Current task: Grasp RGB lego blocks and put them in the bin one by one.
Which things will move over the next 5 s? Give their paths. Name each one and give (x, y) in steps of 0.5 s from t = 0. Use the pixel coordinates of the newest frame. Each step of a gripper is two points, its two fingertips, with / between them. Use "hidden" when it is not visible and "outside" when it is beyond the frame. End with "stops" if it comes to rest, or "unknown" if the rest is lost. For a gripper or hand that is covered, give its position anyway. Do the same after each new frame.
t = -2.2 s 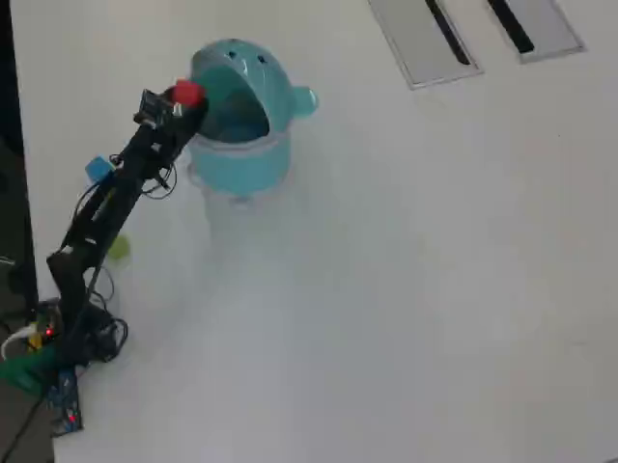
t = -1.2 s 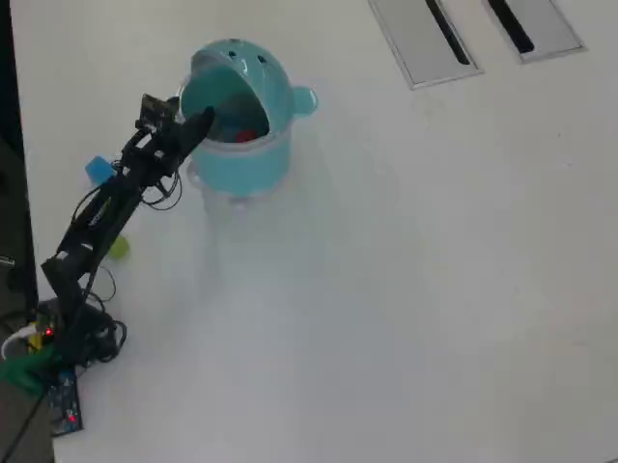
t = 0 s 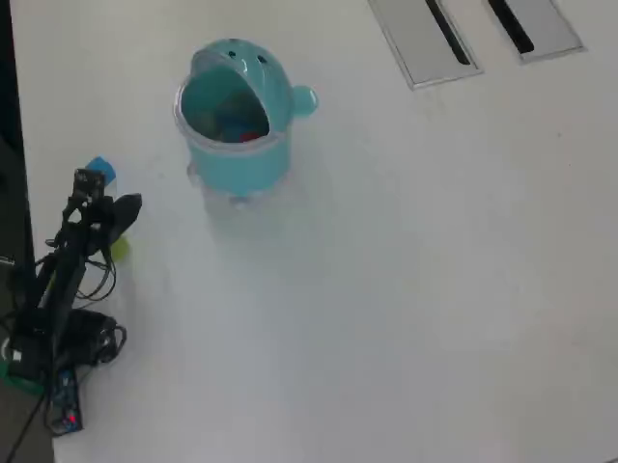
green block: (116, 246) (116, 246) (116, 246) hidden hidden (113, 234) (111, 219) (113, 185) (125, 136) (146, 77) (177, 75)
gripper: (109, 192)/(133, 193) (98, 223)/(121, 219) (100, 237)/(122, 229) (101, 242)/(121, 233) (105, 246)/(125, 238) (112, 242)/(126, 237) (107, 226)/(122, 223) (107, 186)/(123, 188) (117, 118)/(134, 124) (140, 69)/(157, 75) (169, 66)/(185, 73)

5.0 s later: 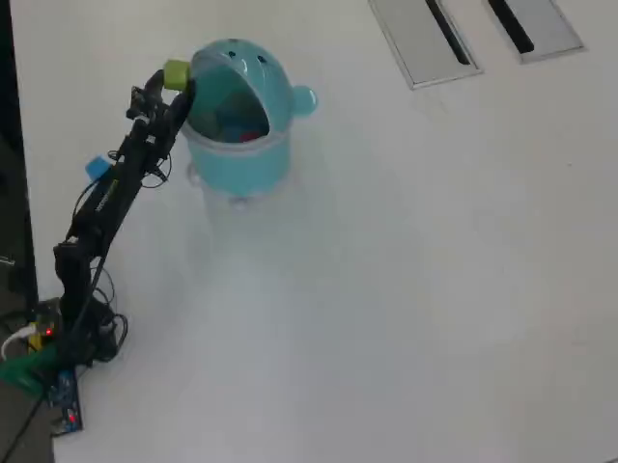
blue block: (100, 171) (100, 171) (100, 171) (100, 171) (100, 171) (100, 171) hidden hidden (100, 171) (98, 170) (106, 151)
gripper: (169, 66)/(185, 73) (184, 77)/(199, 82) (165, 84)/(183, 89) (121, 145)/(140, 148) (87, 168)/(106, 166) (80, 175)/(97, 170) (78, 159)/(95, 153) (85, 164)/(102, 157) (93, 169)/(110, 162) (94, 171)/(107, 166) (85, 150)/(99, 146)

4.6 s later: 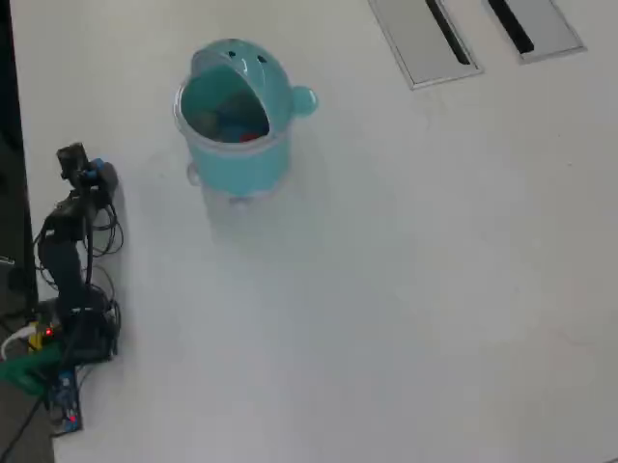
blue block: (98, 170) (109, 146) (120, 123) (140, 102) (174, 86) hidden hidden hidden hidden hidden hidden
gripper: (93, 169)/(106, 164) (87, 147)/(101, 144) (104, 129)/(120, 129) (131, 99)/(147, 102) (170, 72)/(185, 76) (191, 80)/(209, 86) (179, 88)/(199, 94) (153, 111)/(174, 118) (139, 127)/(163, 138) (137, 145)/(161, 161) (181, 181)/(196, 201)

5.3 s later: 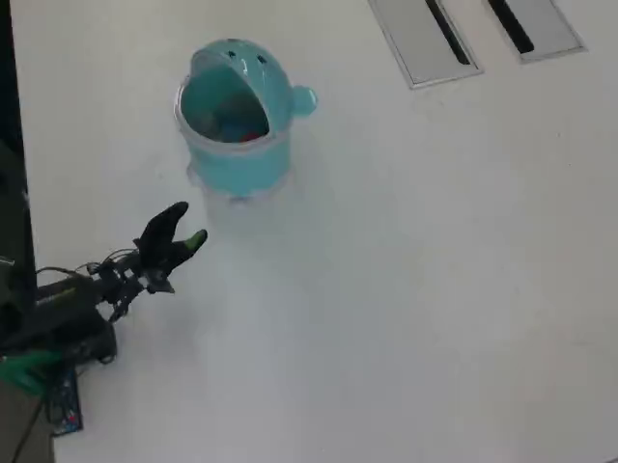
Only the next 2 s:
gripper: (192, 205)/(203, 224) (199, 246)/(205, 264) (197, 255)/(202, 273) (210, 288)/(205, 304) (205, 299)/(194, 314)

